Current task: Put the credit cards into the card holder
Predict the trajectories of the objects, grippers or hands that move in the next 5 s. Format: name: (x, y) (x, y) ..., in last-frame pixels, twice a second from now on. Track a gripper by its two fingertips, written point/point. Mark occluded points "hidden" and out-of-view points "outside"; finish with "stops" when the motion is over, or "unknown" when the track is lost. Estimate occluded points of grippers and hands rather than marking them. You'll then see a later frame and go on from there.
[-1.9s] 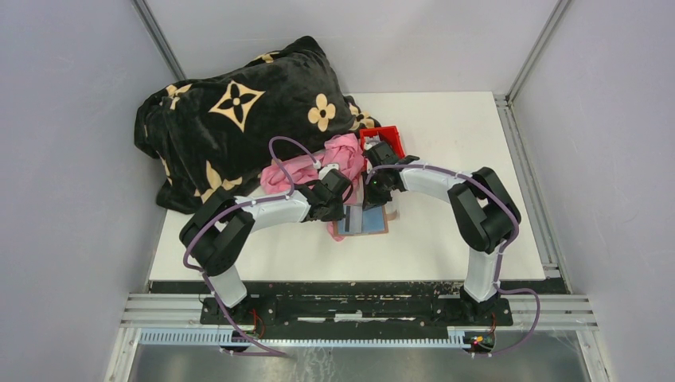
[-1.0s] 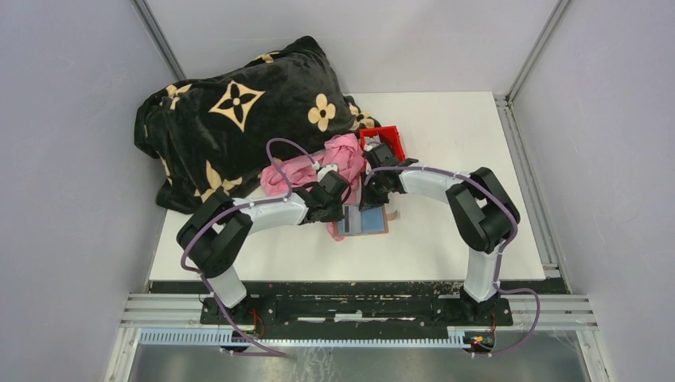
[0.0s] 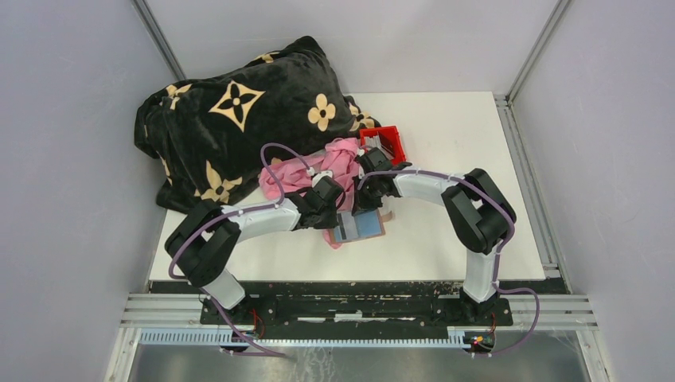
robot's right gripper: (353, 213)/(354, 213) (351, 215)/(352, 215) (350, 215)/(352, 215) (350, 214)/(352, 214) (350, 215)/(352, 215) (348, 217)/(350, 217) (351, 220)/(353, 220) (353, 208)/(358, 207) (371, 169)/(373, 169) (370, 141)/(397, 136) (366, 128)/(393, 123)

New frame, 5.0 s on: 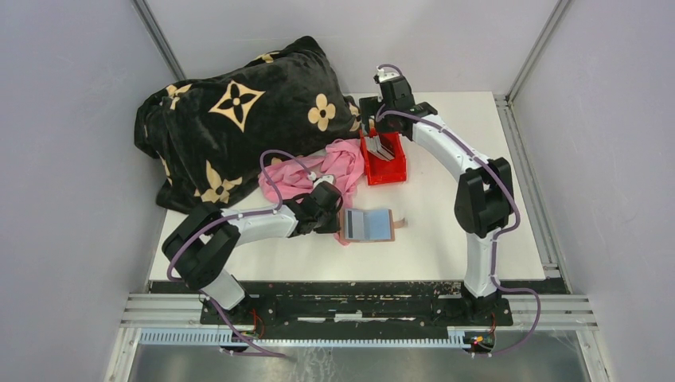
brown card holder with blue sleeves: (368, 225) (380, 224) (391, 224) stops
black credit card: (387, 148) (387, 147) (386, 147) (386, 147) (386, 146) (386, 146) (386, 145) (387, 141) (398, 140) (386, 193) (374, 213)
grey card with black stripe: (355, 225) (367, 224) (379, 224) stops
robot's left gripper: (337, 227)/(339, 227) (333, 226)/(345, 225) (327, 226)/(338, 225) (328, 221)/(333, 220) (330, 217)/(334, 217) (330, 217)/(334, 217) (332, 216)/(336, 215) (333, 208)/(336, 208) (337, 189)/(340, 189) (347, 183)/(359, 185) (364, 197)/(373, 202)
robot's right gripper: (366, 128)/(393, 124) (369, 138)/(391, 135) (369, 142)/(390, 141) (370, 141)/(386, 143) (370, 139)/(381, 141) (372, 137)/(377, 138) (382, 135)/(382, 135) (389, 129)/(389, 129) (403, 134)/(403, 134) (397, 188)/(397, 188) (387, 208)/(387, 208)

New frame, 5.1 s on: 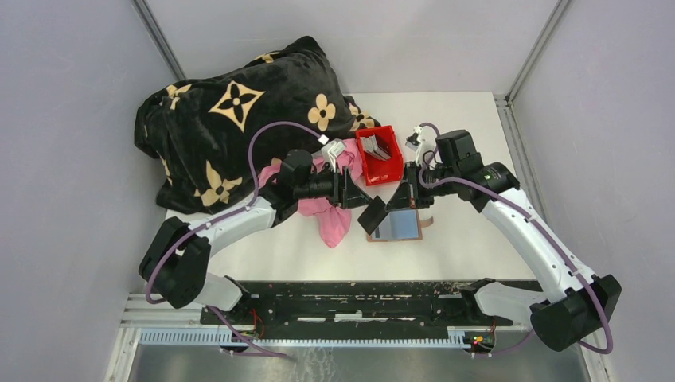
black credit card: (372, 215) (369, 215) (366, 215) (363, 213) (361, 216) (362, 219) (374, 221) (386, 220) stops
robot's left gripper: (364, 196)/(372, 200) (356, 193)/(364, 197) (356, 200)/(362, 204) (358, 209)/(363, 212) (360, 214)/(360, 214) (358, 216)/(358, 216) (375, 219)/(375, 219) (384, 216)/(384, 216) stops
robot's right gripper: (386, 207)/(386, 207) (384, 210)/(384, 210) (380, 206)/(380, 206) (377, 205)/(377, 205) (375, 205)/(375, 205) (379, 201)/(386, 204) (415, 199)/(425, 201) (432, 216)/(432, 216) (427, 211)/(427, 211) stops

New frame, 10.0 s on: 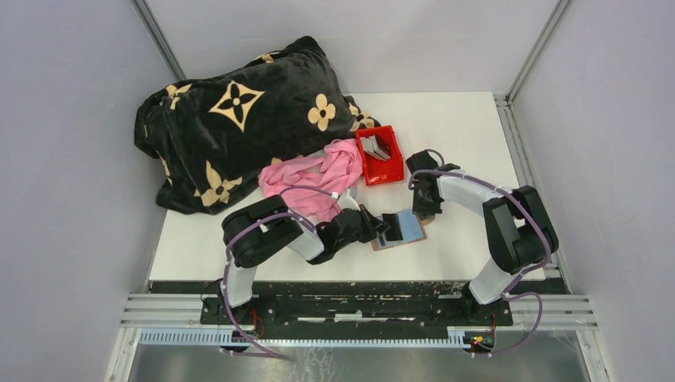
brown card holder with blue sleeves: (398, 229) (398, 230) (398, 232) (400, 235) (401, 237) (400, 240) (399, 243) stops
black credit card: (391, 227) (395, 228) (398, 230) (401, 232) (404, 233) (403, 236) stops
robot's left gripper: (388, 225)/(388, 225) (390, 226)/(390, 226) (400, 232)/(400, 232) (396, 236)/(396, 236) (400, 236)/(400, 236) (401, 240)/(402, 239) (391, 250)/(401, 242) (386, 249)/(391, 246) (378, 249)/(378, 249) (384, 248)/(384, 248) (391, 248)/(391, 248)

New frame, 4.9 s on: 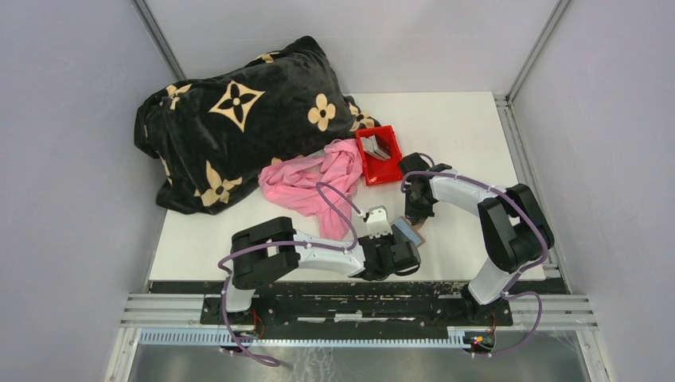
brown card holder with blue sleeves: (397, 245) (397, 245) (397, 245) (395, 245) (390, 245) (386, 246) (384, 246) (383, 246) (383, 246) (382, 245) (375, 239)
black credit card: (400, 238) hidden hidden hidden hidden (394, 239) (391, 239) (389, 238) (389, 238) (388, 238) (382, 233)
grey card with black stripe: hidden hidden hidden hidden hidden (377, 252) (375, 251) (373, 251) (373, 251) (372, 250) (365, 244)
robot's left gripper: (391, 248)/(391, 248) (390, 243)/(390, 243) (389, 241)/(389, 241) (388, 237)/(389, 237) (381, 231)/(381, 231) (355, 217)/(356, 217) (356, 250)/(358, 250) (366, 262)/(367, 262) (370, 266)/(373, 266) (368, 261)/(370, 261) (358, 253)/(359, 252)
robot's right gripper: (412, 223)/(412, 223) (412, 224)/(412, 224) (412, 224)/(412, 224) (411, 225)/(411, 225) (409, 225)/(409, 225) (403, 225)/(403, 225) (400, 225)/(400, 225) (400, 225)/(400, 225) (400, 225)/(400, 225) (398, 224)/(398, 224) (392, 220)/(392, 220)

